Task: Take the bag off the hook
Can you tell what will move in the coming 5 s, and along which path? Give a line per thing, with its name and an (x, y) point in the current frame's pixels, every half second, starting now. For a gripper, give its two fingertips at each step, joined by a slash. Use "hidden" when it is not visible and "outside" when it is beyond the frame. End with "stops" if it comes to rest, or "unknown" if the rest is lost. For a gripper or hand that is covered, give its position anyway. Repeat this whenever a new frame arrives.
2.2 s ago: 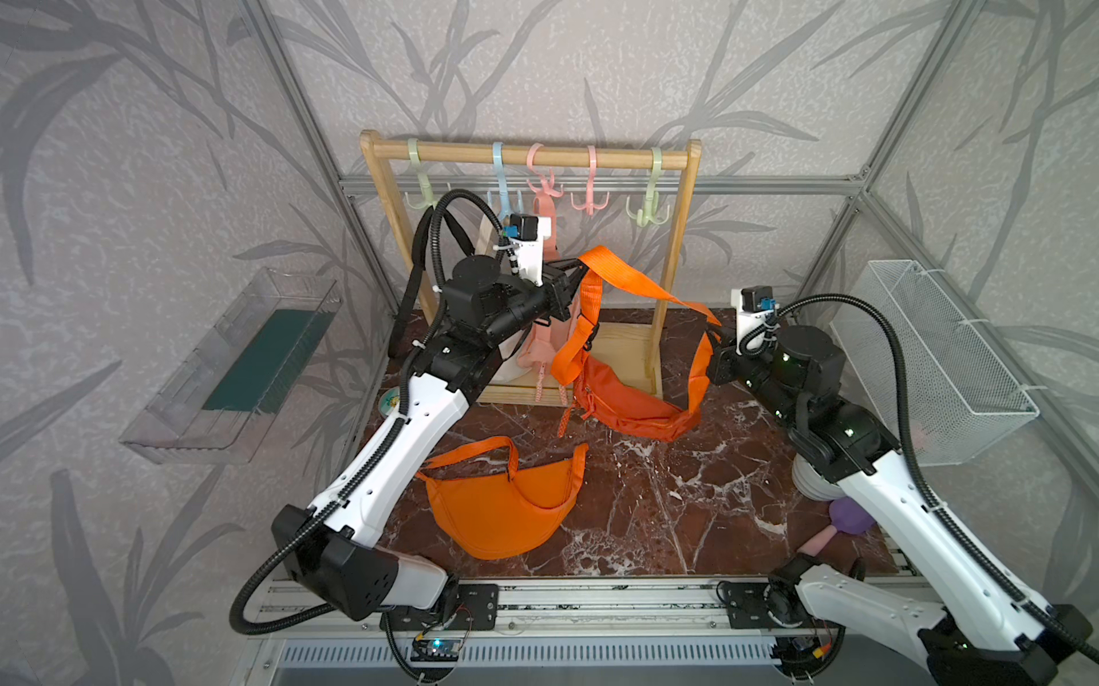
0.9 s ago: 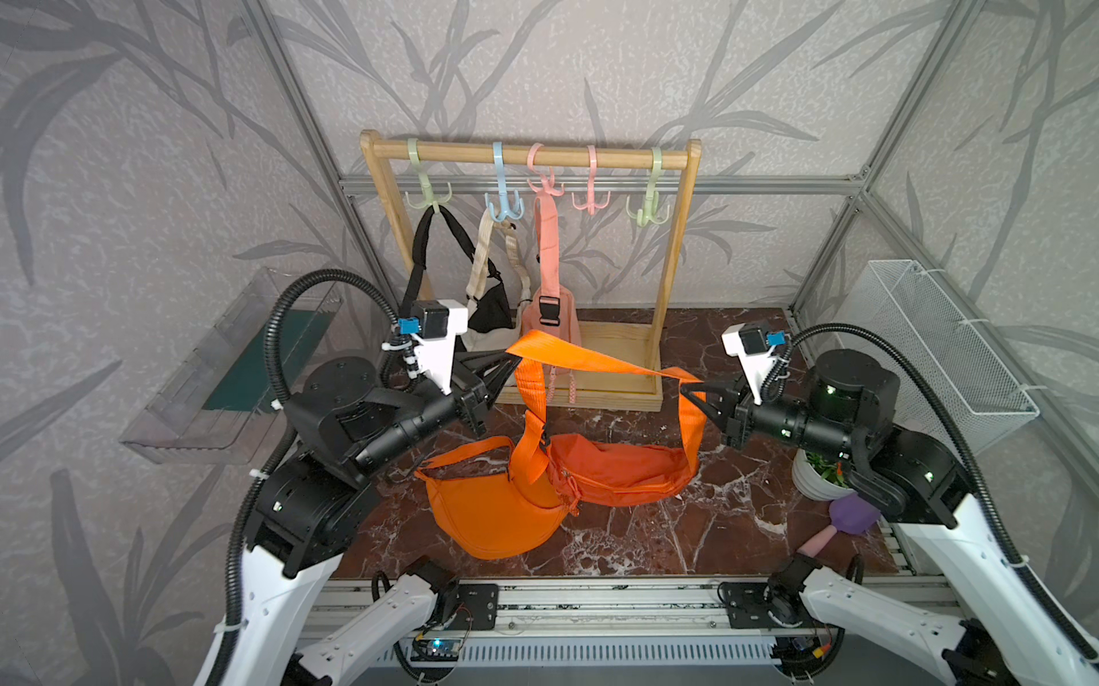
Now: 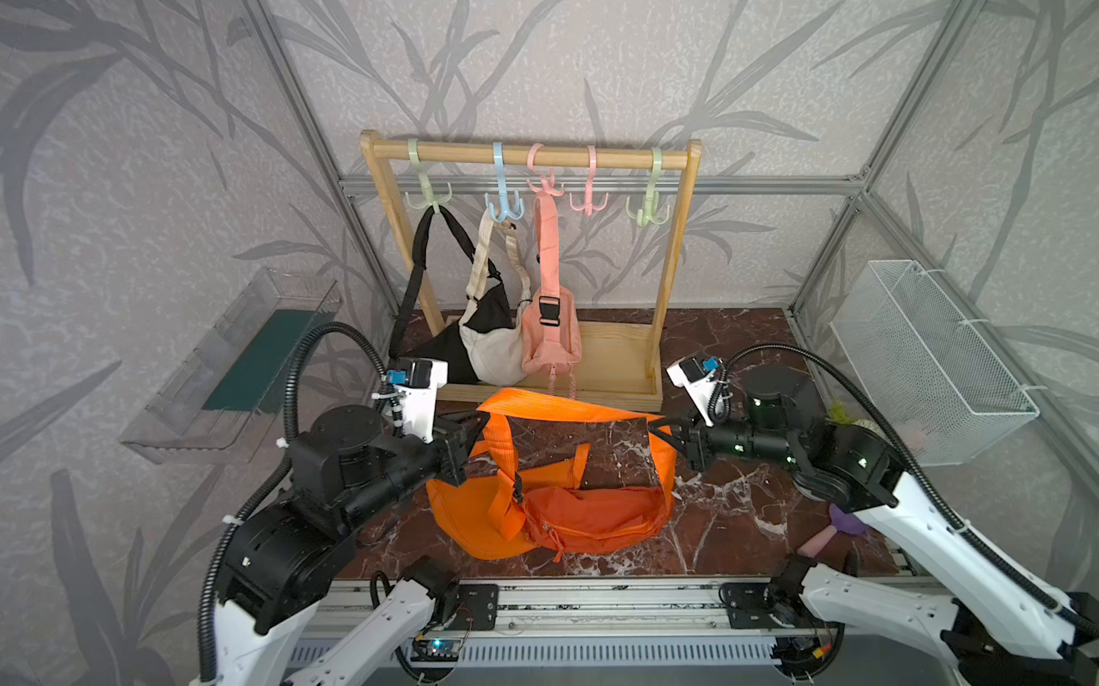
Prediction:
robot's left gripper: (488, 411)/(489, 411) (490, 414)/(491, 414) (492, 416)/(493, 416) (480, 406)/(481, 406) (464, 419)/(495, 414) (459, 421)/(500, 415) (459, 421)/(500, 415) (457, 421)/(498, 414) (457, 430)/(498, 422) (461, 408)/(500, 401) (474, 378)/(510, 371)
robot's right gripper: (650, 426)/(651, 425) (639, 433)/(640, 432) (622, 436)/(624, 435) (600, 424)/(604, 423) (585, 423)/(598, 418) (584, 424)/(598, 419) (581, 423)/(595, 416) (580, 421)/(595, 415) (580, 419)/(596, 412) (576, 397)/(594, 389) (560, 346)/(581, 335)

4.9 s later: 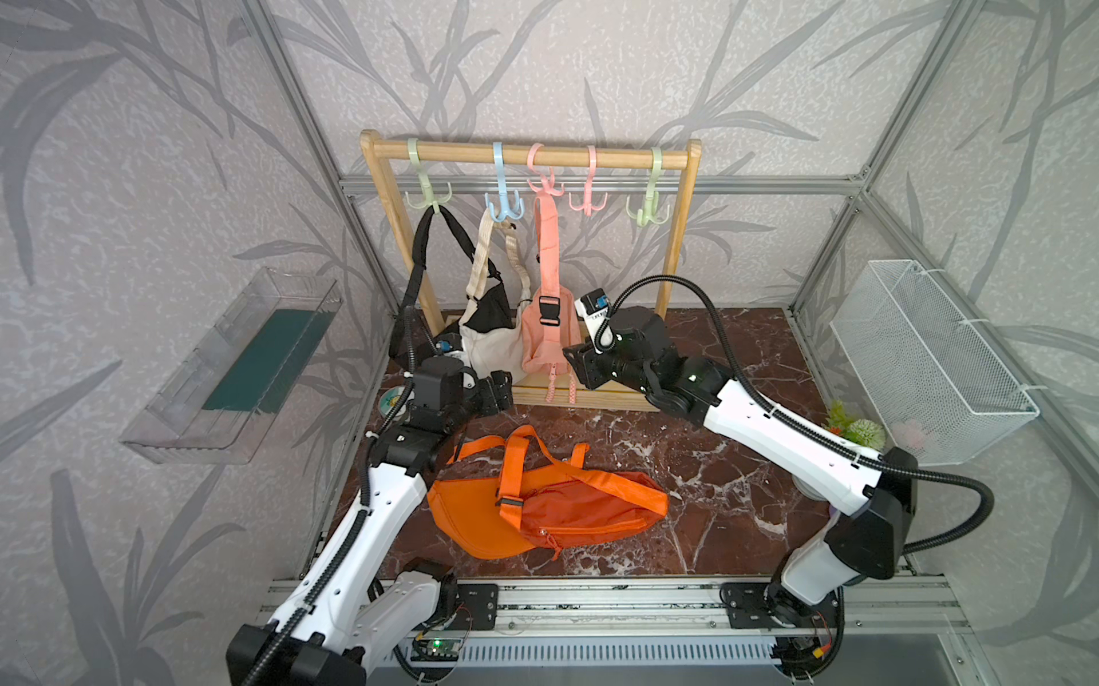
robot's left gripper: (472, 384)/(509, 376) (482, 361)/(517, 355) (487, 359)/(522, 353) (487, 352)/(522, 347) (492, 313)/(527, 309) (492, 281)/(525, 277) (487, 286)/(520, 281) (490, 282)/(522, 277) (516, 252)/(545, 252) (540, 233)/(542, 233) (534, 230)/(535, 230)
robot's right gripper: (564, 352)/(584, 341) (545, 324)/(566, 313) (529, 288)/(553, 280) (539, 276)/(540, 275) (566, 284)/(567, 283) (553, 268)/(581, 257) (529, 270)/(550, 264) (550, 292)/(551, 291) (561, 288)/(562, 287) stops

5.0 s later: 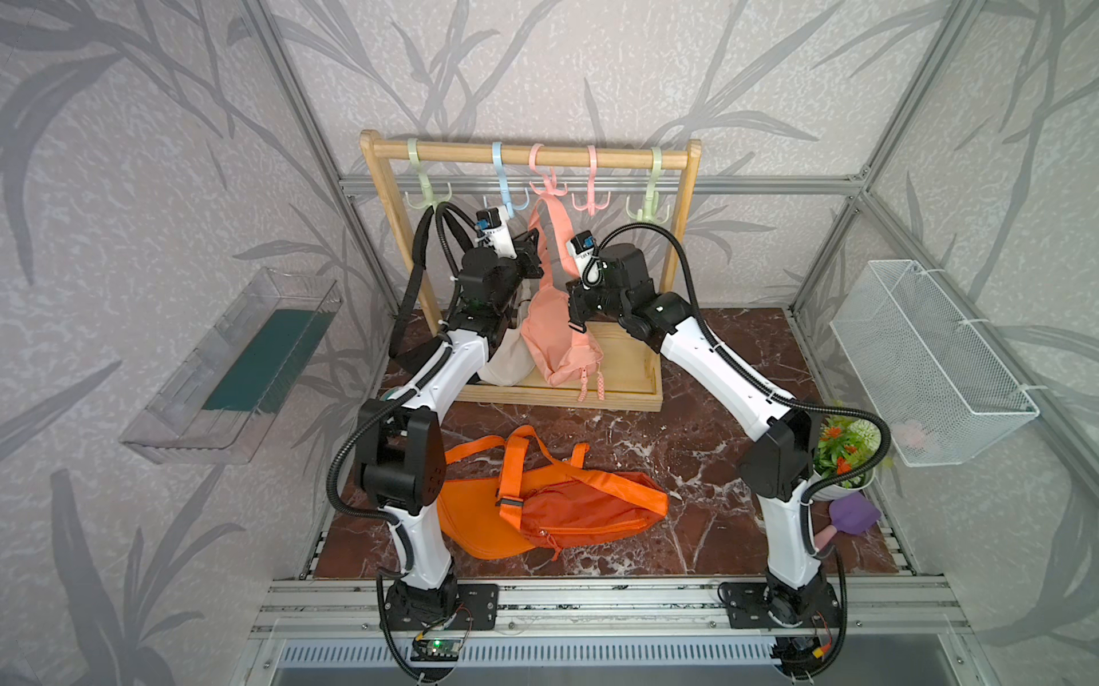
pink waist bag: (558, 321) (557, 315) (550, 315) (545, 330) (553, 354) (578, 381) (605, 408) (636, 430) (657, 441) (663, 453) (655, 482)
robot's left gripper: (534, 230)/(534, 230) (528, 230)/(528, 230) (512, 228)/(512, 228) (494, 235)/(495, 235) (486, 258)/(486, 258) (509, 291)/(510, 291) (534, 314)/(534, 314) (552, 326)/(552, 327) (573, 343)/(573, 344) (589, 358)/(589, 359) (589, 390)/(590, 390)
robot's right gripper: (568, 285)/(569, 284) (573, 276)/(574, 276) (572, 267)/(573, 266) (568, 275)/(569, 274) (599, 301)/(600, 300) (634, 326)/(636, 325) (668, 347)/(670, 346) (711, 357)/(712, 356) (736, 369)/(738, 368) (734, 390)/(736, 389) (705, 424)/(706, 423)

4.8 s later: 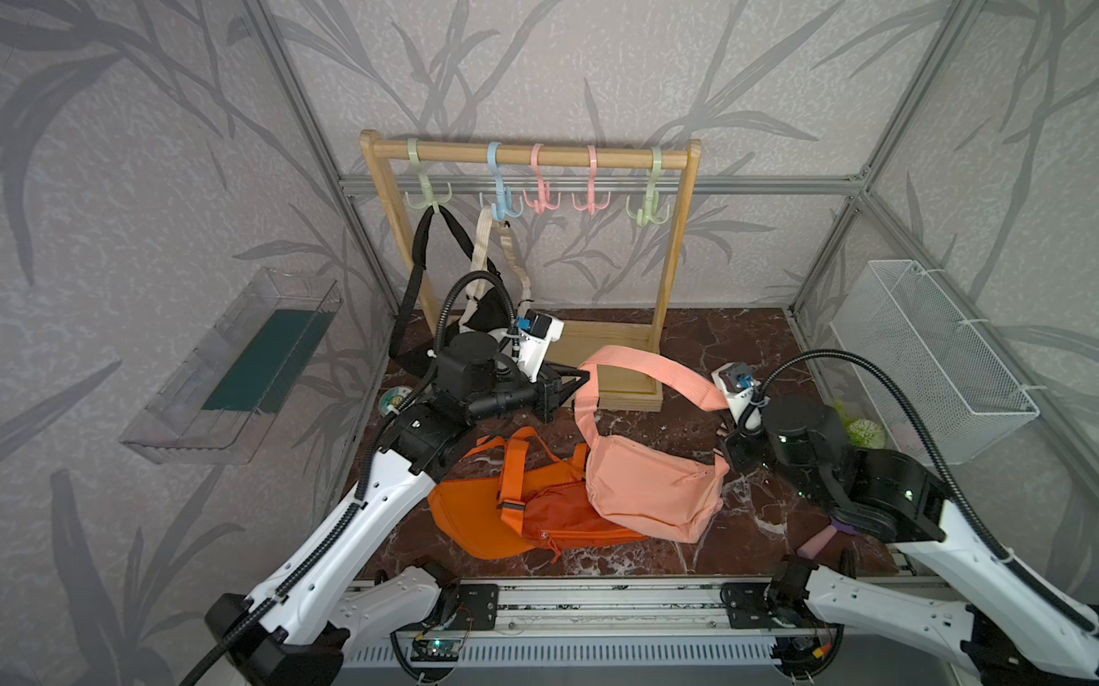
pink waist bag: (654, 468) (656, 497) stops
robot's left gripper: (587, 375)/(588, 375) (589, 401)/(590, 401) (577, 402)/(597, 409) (571, 400)/(594, 408) (562, 395)/(586, 404) (541, 381)/(570, 395) (500, 359)/(538, 372) (456, 310)/(491, 311) (468, 242)/(498, 242) (493, 232)/(494, 232) (487, 206)/(487, 206)
robot's right gripper: (716, 407)/(717, 407) (701, 437)/(707, 434) (692, 441)/(721, 429) (696, 435)/(727, 424) (696, 435)/(728, 424) (689, 432)/(720, 421) (652, 401)/(676, 386) (566, 349)/(585, 333) (553, 348)/(571, 335) (564, 353)/(581, 340) (557, 344)/(574, 333)

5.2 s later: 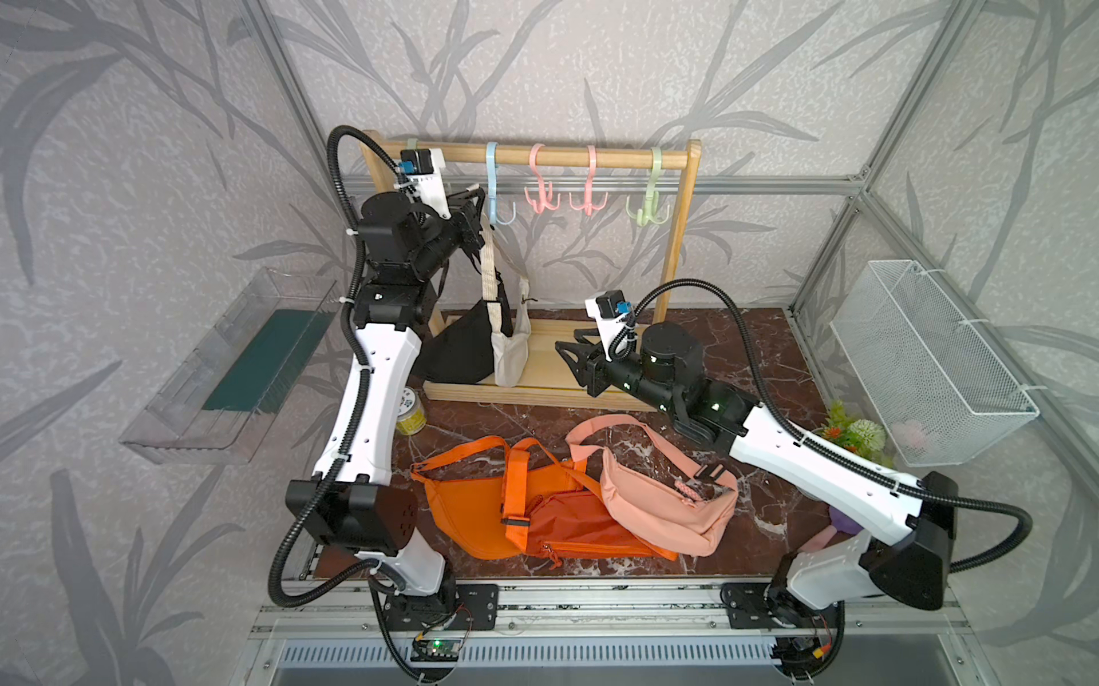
cream shoulder bag: (507, 326) (495, 329) (464, 340) (496, 329) (508, 326) (500, 326) (501, 326) (509, 328) (532, 332) (568, 322) (561, 314)
blue plastic hook: (493, 187) (476, 184) (472, 184) (482, 182) (484, 182) (484, 182) (484, 182) (487, 182) (506, 182) (537, 183) (539, 185)
robot's left gripper: (480, 191)/(480, 191) (456, 173)/(457, 173) (448, 166)/(449, 166) (472, 182)/(473, 182) (477, 188)/(478, 188) (474, 185)/(474, 185) (479, 186)/(479, 186) (477, 182)/(478, 182) (428, 213)/(463, 205) (468, 221)/(496, 222) (504, 222)/(526, 231)
robot's right gripper: (557, 344)/(574, 333) (558, 344)/(574, 333) (524, 313)/(546, 298) (458, 273)/(483, 256) (462, 250)/(463, 250) (473, 268)/(501, 252) (465, 249)/(487, 237) (475, 256)/(476, 255) (516, 216)/(517, 215) (537, 200)/(538, 200) (546, 201)/(547, 200)

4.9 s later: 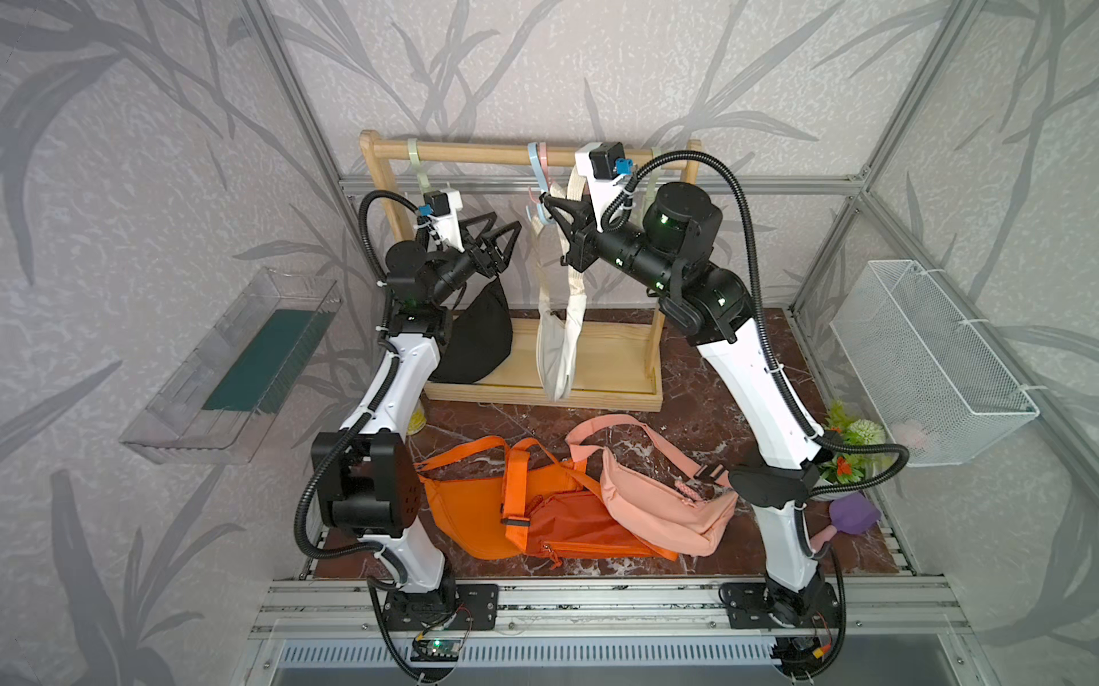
cream shoulder bag: (560, 314) (565, 315) (563, 326) (540, 330) (527, 345) (577, 425) (588, 458) stops
robot's left gripper: (496, 215)/(519, 224) (538, 241)/(553, 249) (511, 214)/(511, 214) (475, 187)/(475, 187) (455, 226)/(455, 226) (483, 300)/(483, 300) (485, 343)/(485, 343) (479, 377)/(479, 377) (466, 412)/(488, 408) (454, 421)/(483, 416) (425, 376)/(465, 375)
robot's right gripper: (545, 201)/(546, 200) (547, 201)/(548, 200) (554, 201)/(555, 200) (554, 201)/(555, 200) (577, 271)/(578, 270) (667, 343)/(668, 342) (685, 382)/(688, 379) (666, 406)/(672, 402) (656, 433)/(670, 423) (650, 437)/(672, 422) (641, 408)/(664, 392)

